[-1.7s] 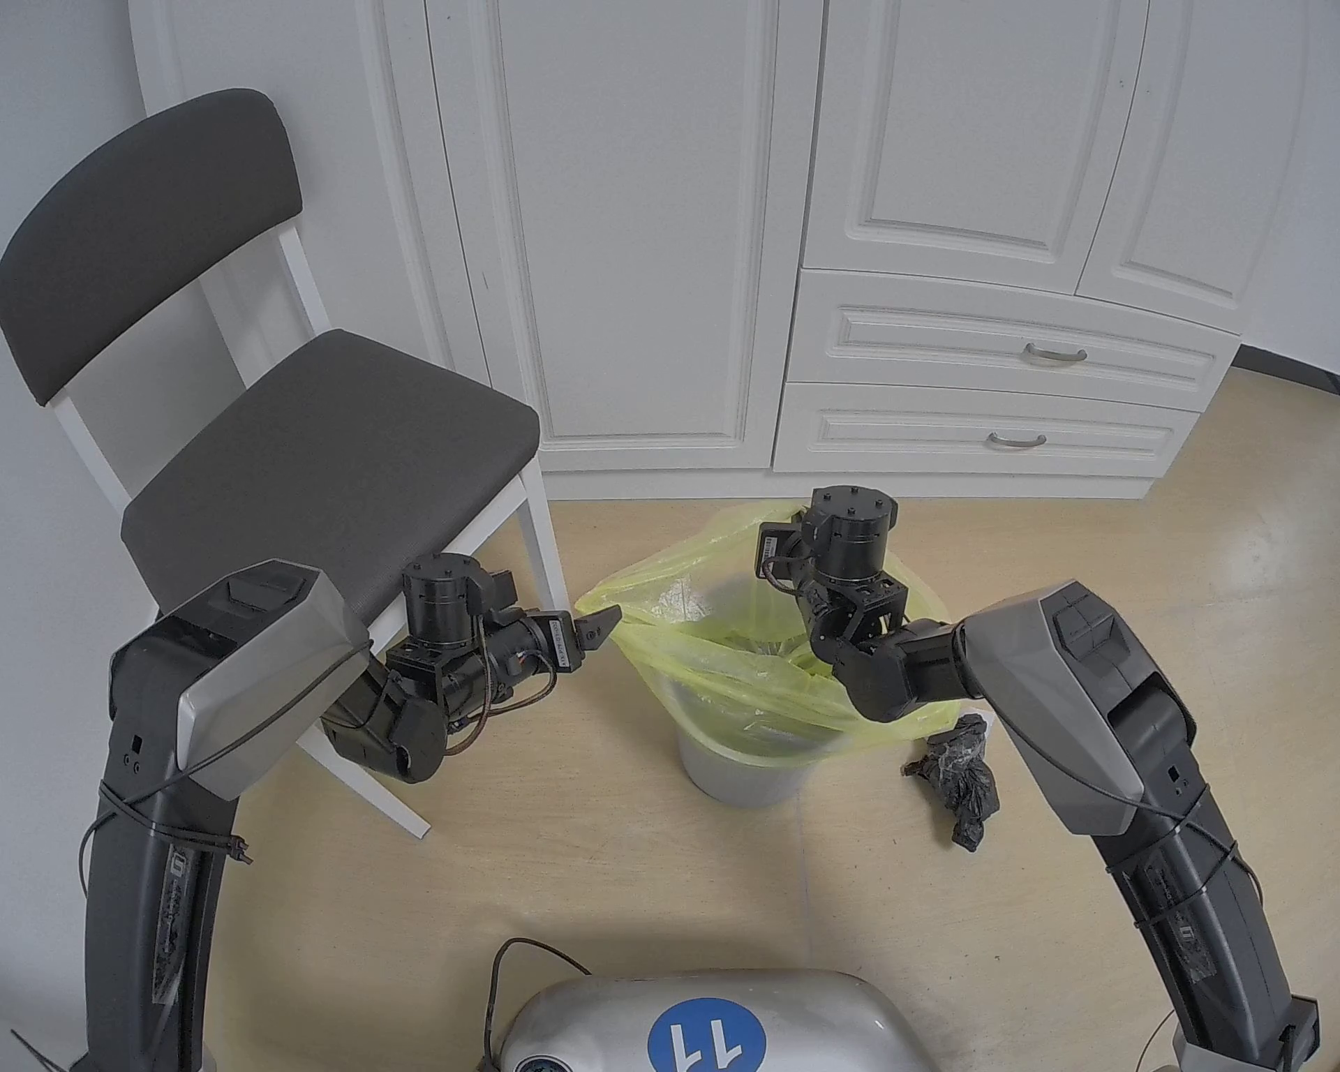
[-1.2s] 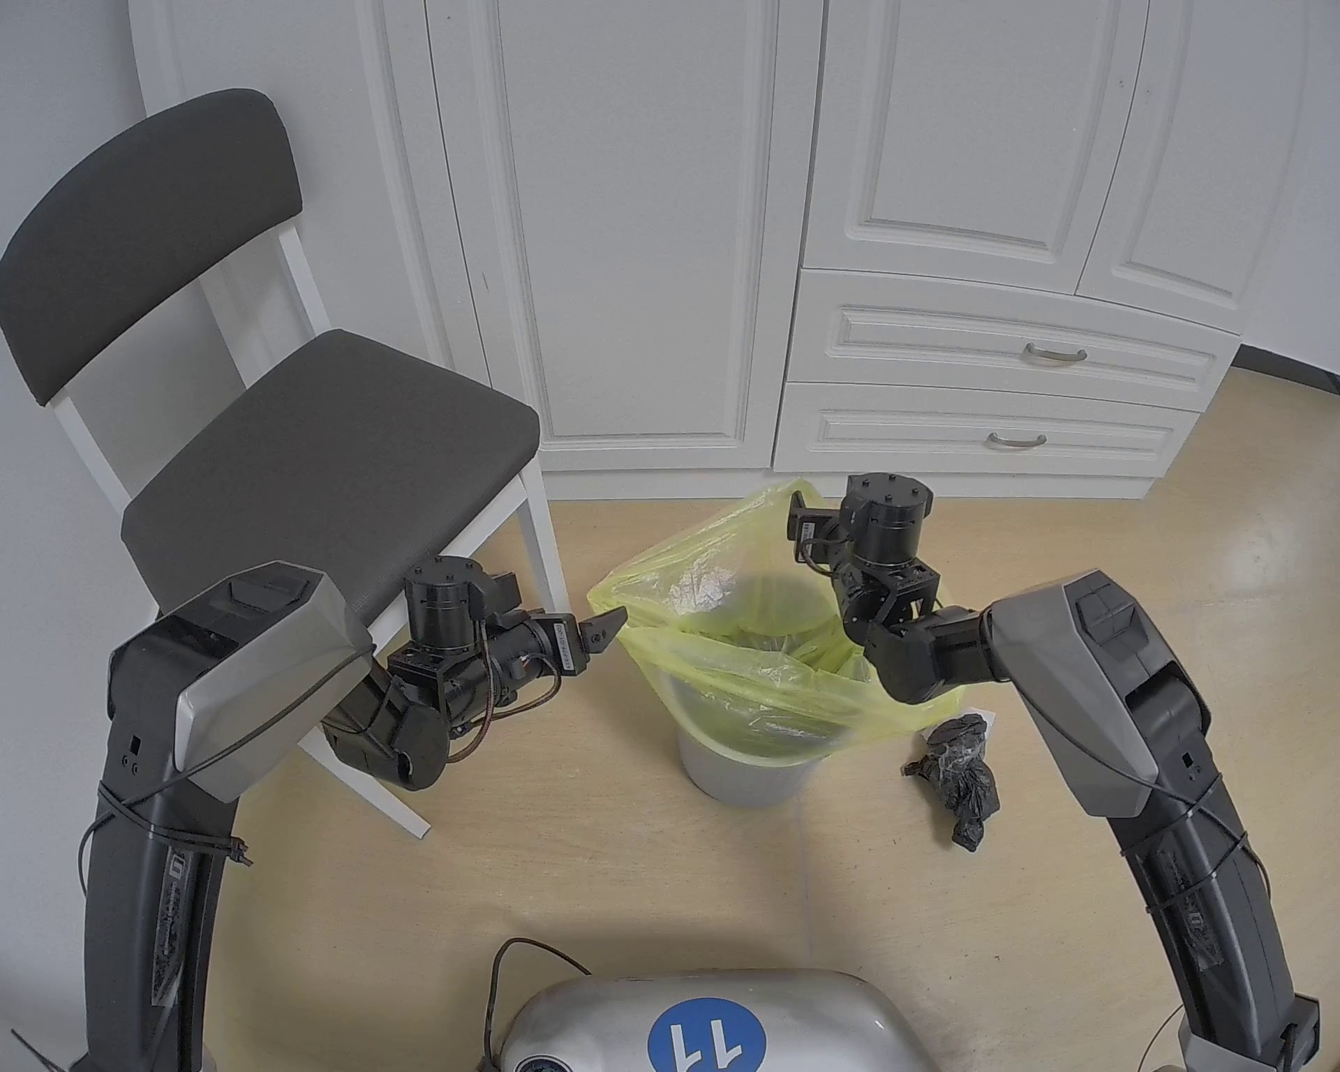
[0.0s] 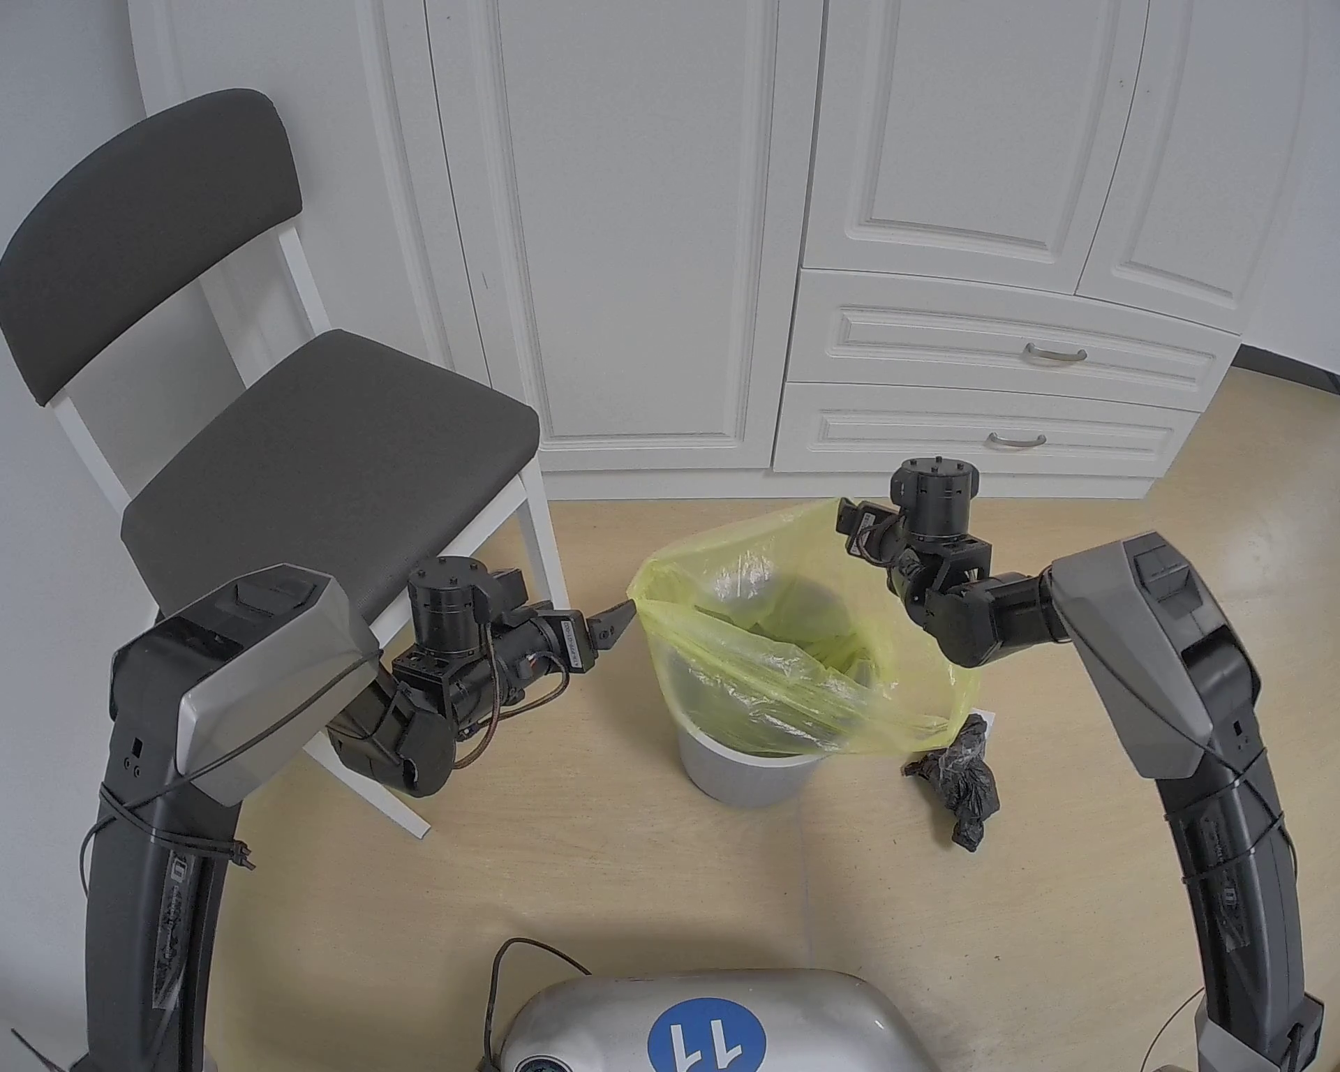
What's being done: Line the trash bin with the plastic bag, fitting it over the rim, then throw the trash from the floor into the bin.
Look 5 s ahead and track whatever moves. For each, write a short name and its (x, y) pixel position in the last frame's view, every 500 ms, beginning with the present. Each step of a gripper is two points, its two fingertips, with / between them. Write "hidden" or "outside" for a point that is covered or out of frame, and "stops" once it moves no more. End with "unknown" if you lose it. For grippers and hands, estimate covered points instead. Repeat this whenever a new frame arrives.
yellow plastic bag: (800, 634) (795, 637) (791, 640) (790, 649) (788, 664) (785, 681) (785, 683) (791, 687) stops
robot's left gripper: (551, 606)/(630, 605) (554, 597)/(638, 598) (554, 594)/(640, 598) (554, 594)/(641, 598) (551, 581)/(638, 583) (549, 572)/(635, 574) (572, 583)/(659, 587) (621, 605)/(711, 626) (634, 572)/(720, 597) (618, 581)/(702, 602) (587, 555)/(670, 563)
robot's right gripper: (844, 505)/(925, 530) (861, 575)/(947, 593) (769, 660)/(859, 662) (776, 680)/(819, 681) (768, 717)/(773, 717) (748, 745)/(753, 745) (703, 741)/(792, 730) (829, 633)/(923, 629) (880, 616)/(968, 617) (887, 638)/(970, 641) (893, 618)/(972, 631)

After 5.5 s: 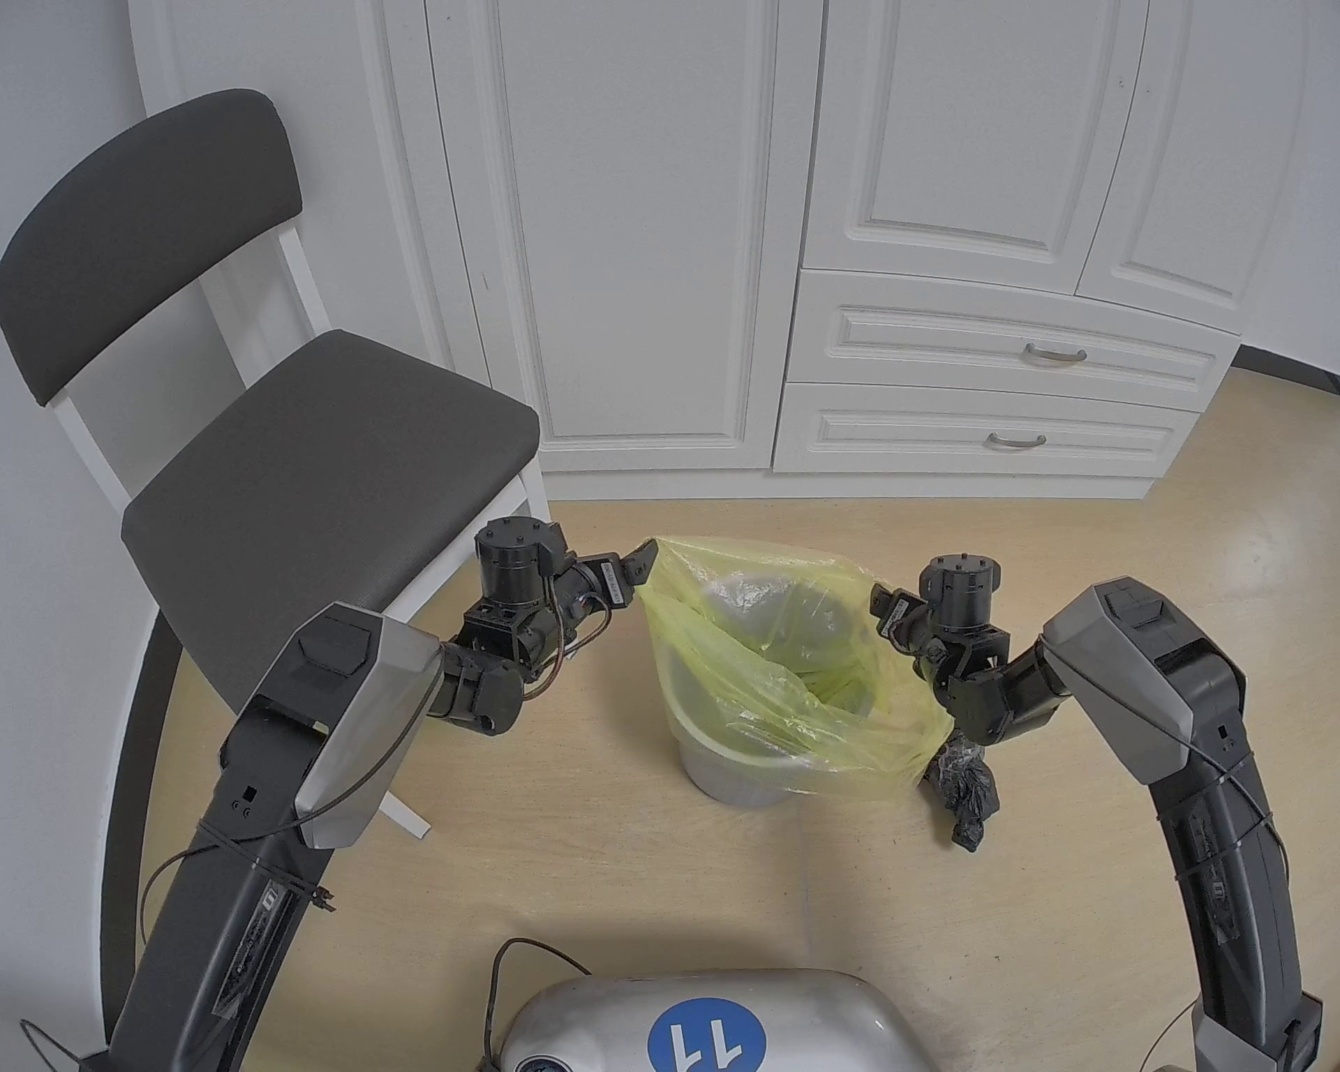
yellow plastic bag: (789, 672) (765, 702) (746, 716) (763, 699) (757, 710) (785, 719) (812, 729) (800, 732) (780, 731) stops
white trash bin: (760, 687) (744, 710) (728, 727) (734, 718) (738, 718) (762, 727) (786, 736) stops
robot's left gripper: (571, 555)/(647, 543) (566, 572)/(639, 560) (551, 576)/(623, 565) (554, 593)/(624, 584) (548, 619)/(616, 616) (571, 653)/(644, 666) (616, 671)/(690, 688) (583, 654)/(656, 662) (526, 626)/(599, 630) (567, 693)/(641, 712) (569, 682)/(642, 701)
robot's right gripper: (880, 589)/(948, 621) (865, 643)/(934, 670) (856, 678)/(930, 690) (862, 605)/(934, 630) (832, 614)/(902, 642) (872, 581)/(942, 612) (879, 595)/(951, 621) (847, 633)/(926, 651) (784, 705)/(873, 697) (777, 738)/(866, 722) (782, 730)/(867, 718)

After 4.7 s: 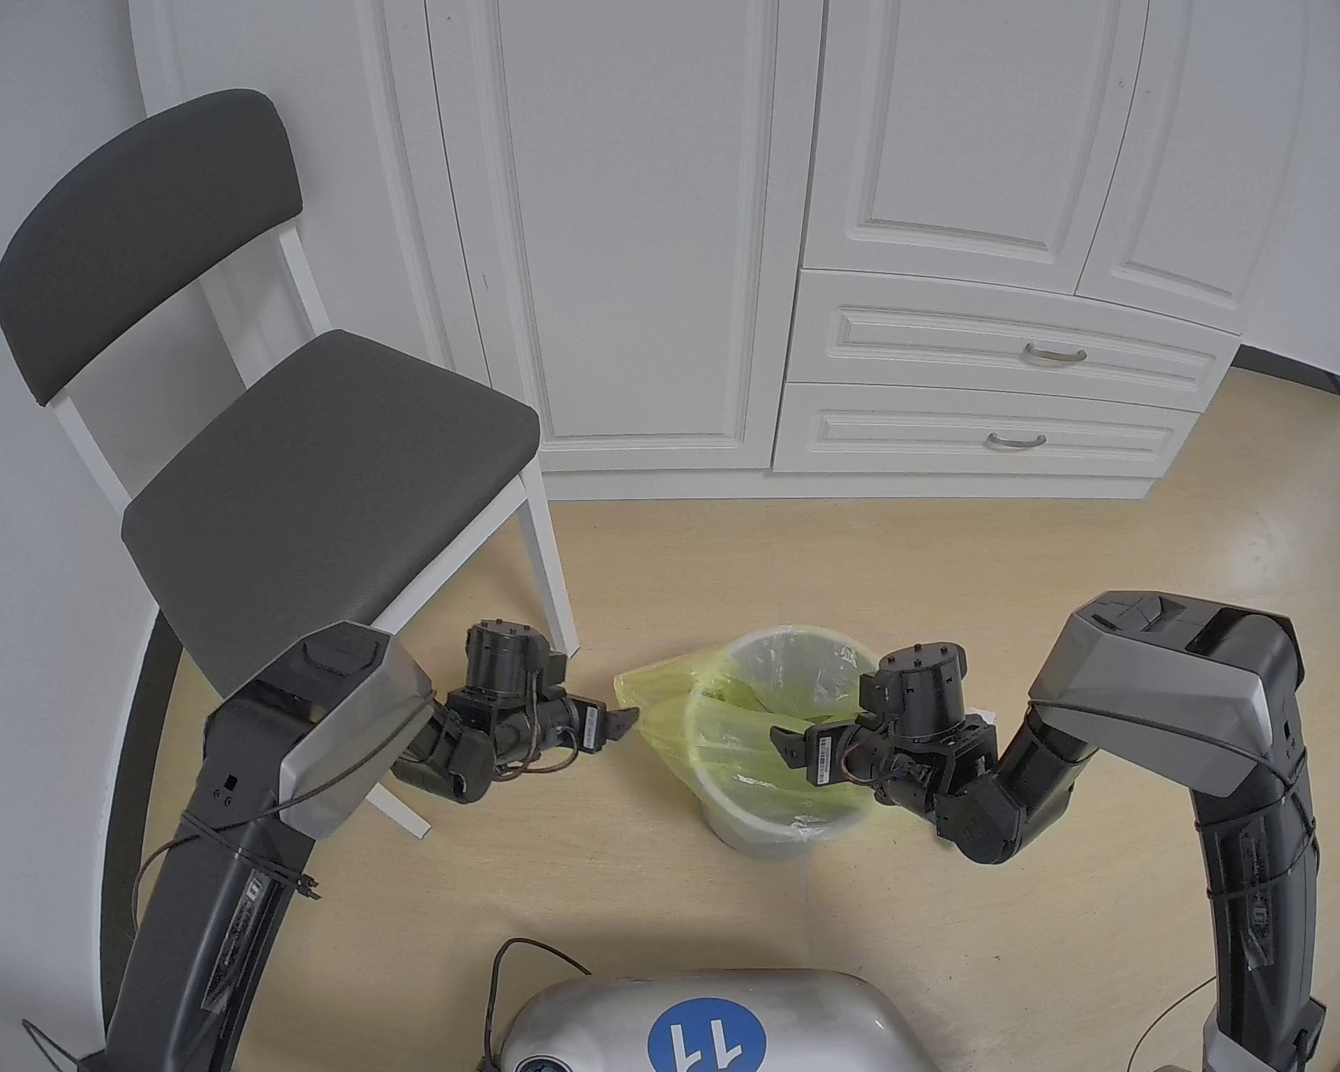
yellow plastic bag: (775, 735) (772, 735) (770, 735) (770, 735) (779, 741) (788, 756) (791, 755) (793, 745) (802, 724) (800, 726) (795, 732)
robot's left gripper: (564, 694)/(638, 713) (565, 675)/(637, 694) (553, 647)/(625, 665) (555, 649)/(626, 667) (555, 653)/(626, 671) (556, 656)/(627, 675) (558, 660)/(630, 680) (556, 654)/(628, 673) (556, 645)/(628, 664) (556, 642)/(628, 661) (549, 631)/(621, 651)
robot's right gripper: (776, 731)/(863, 718) (785, 731)/(869, 719) (775, 768)/(854, 750) (823, 764)/(837, 761) (830, 794)/(834, 793) (818, 874)/(821, 871) (845, 883)/(848, 880) (882, 816)/(886, 814) (900, 747)/(904, 747) (876, 770)/(945, 745) (928, 756)/(996, 715)

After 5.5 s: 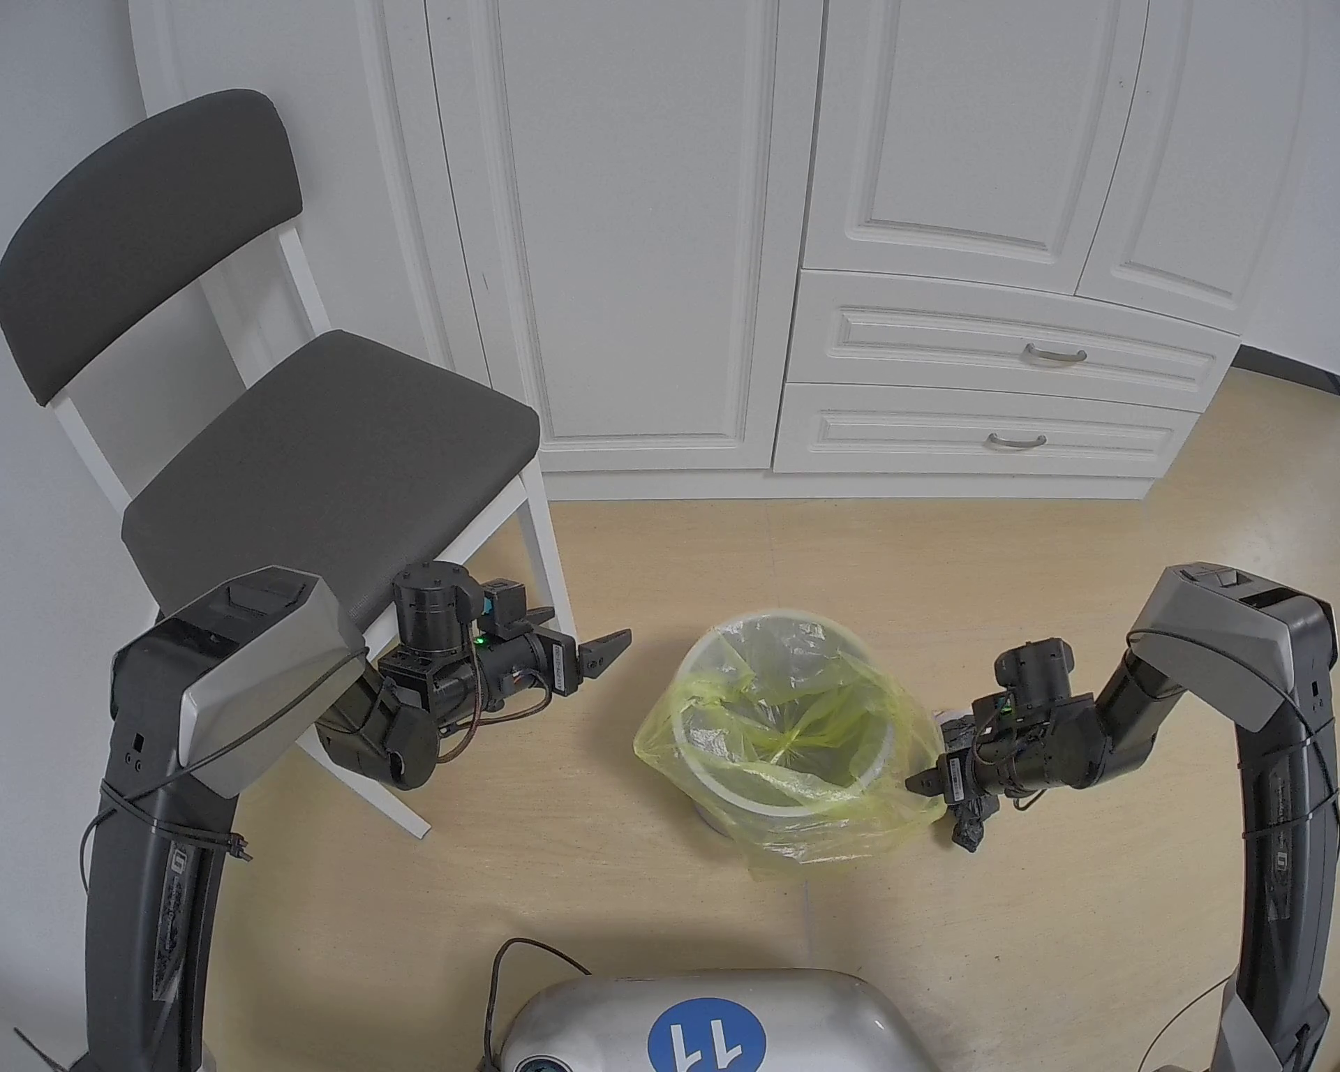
robot's left gripper: (553, 613)/(627, 635) (577, 599)/(653, 625) (637, 630)/(719, 667) (671, 685)/(767, 700) (690, 700)/(795, 699) (673, 739)/(772, 746) (698, 742)/(732, 744) (713, 747)/(718, 747) (689, 810)/(695, 811) (674, 790)/(679, 791) (663, 696)/(668, 695)
robot's right gripper: (912, 783)/(982, 763) (908, 710)/(975, 721) (910, 719)/(975, 737) (907, 723)/(973, 741) (908, 726)/(974, 744) (909, 728)/(975, 745) (909, 728)/(975, 745) (910, 728)/(976, 744) (910, 730)/(976, 745) (912, 730)/(978, 746) (922, 724)/(986, 742)

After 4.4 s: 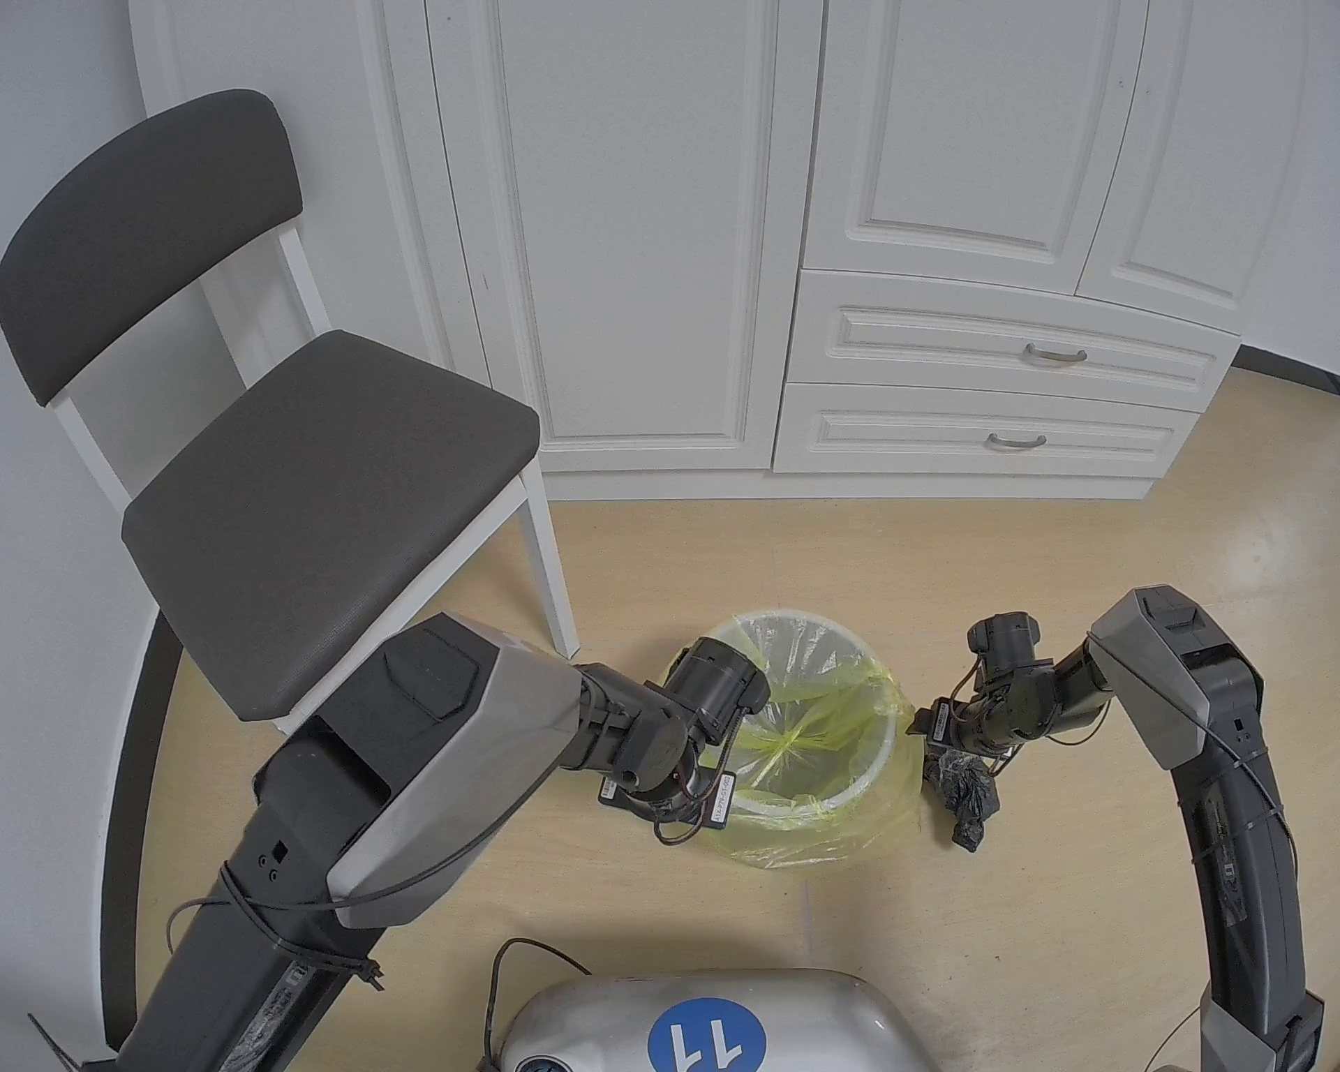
yellow plastic bag: (789, 739) (791, 718) stops
robot's left gripper: (673, 803)/(678, 804) (666, 713)/(671, 713) (646, 693)/(651, 692) (641, 684)/(645, 683) (614, 691)/(669, 681) (581, 689)/(662, 669) (553, 670)/(632, 647) (544, 671)/(623, 647) (523, 707)/(611, 697) (525, 678)/(620, 675) (484, 665)/(589, 669)
robot's right gripper: (912, 731)/(978, 746) (919, 725)/(984, 743) (925, 723)/(989, 742) (920, 722)/(985, 740) (920, 723)/(985, 740) (919, 721)/(983, 739) (892, 703)/(957, 713) (886, 716)/(949, 726) (923, 669)/(978, 703) (949, 674)/(1000, 715) (1001, 597)/(1071, 604)

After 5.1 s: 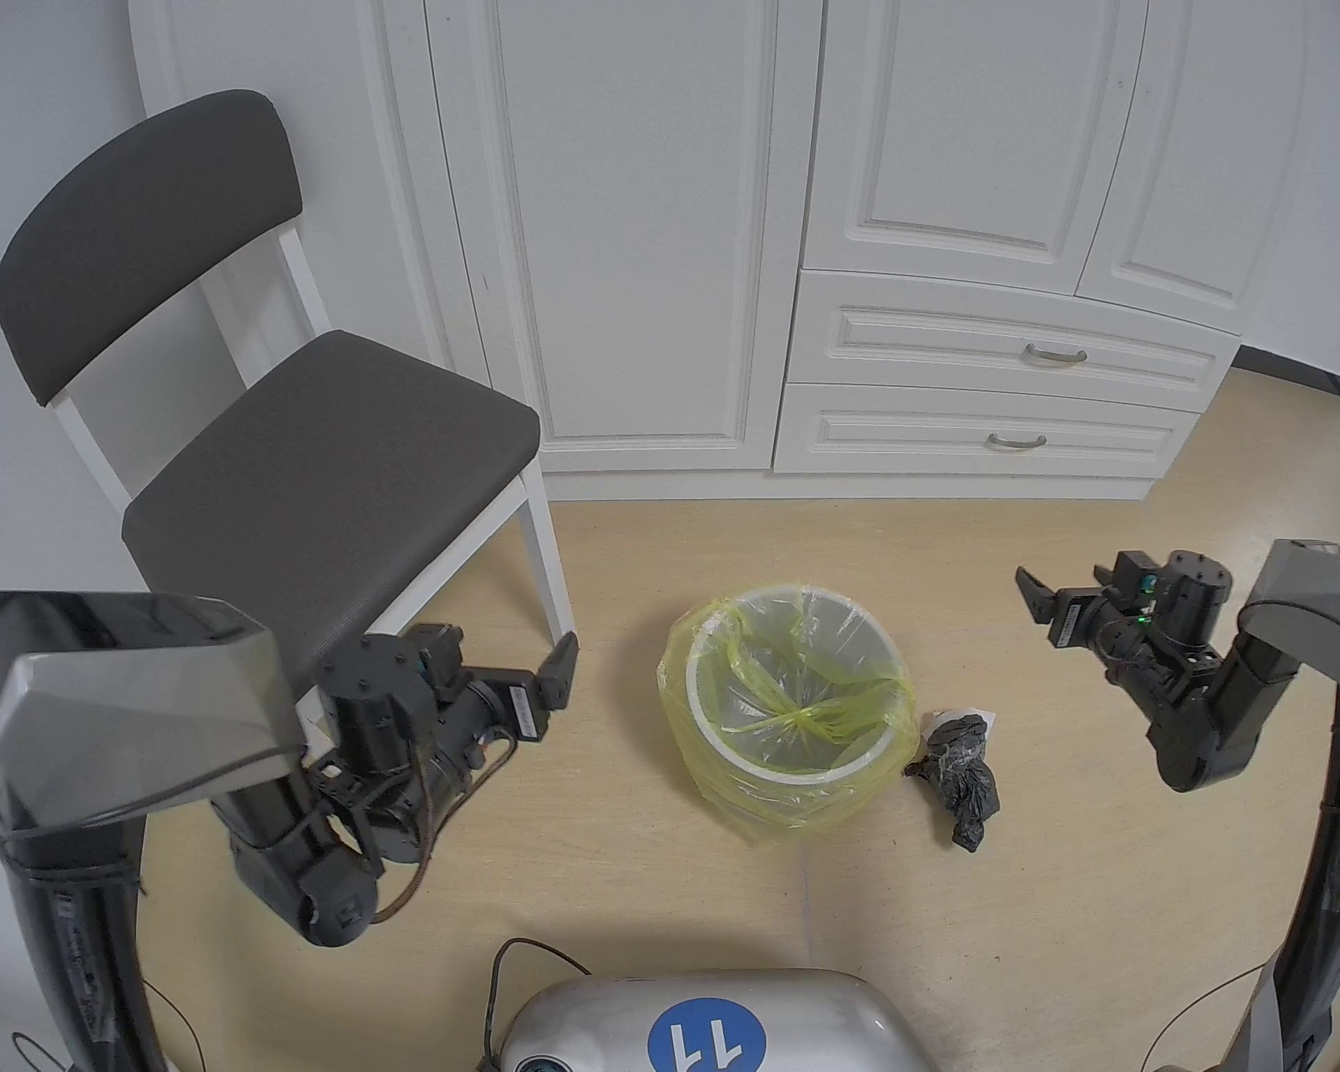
robot's left gripper: (462, 637)/(571, 642) (280, 422)/(414, 452) (108, 402)/(231, 439) (101, 448)/(233, 521) (21, 427)/(156, 542) (6, 428)/(136, 539) (40, 437)/(154, 522) (43, 435)/(153, 501) (95, 474)/(211, 529) stops
robot's right gripper: (1021, 574)/(1094, 571) (1140, 526)/(1228, 478) (1186, 525)/(1289, 437) (1195, 544)/(1300, 448) (1188, 569)/(1294, 466) (1182, 582)/(1286, 493) (1052, 677)/(1134, 643) (990, 628)/(1062, 639) (966, 683)/(1029, 701) (956, 746)/(1019, 751) (933, 769)/(995, 770)

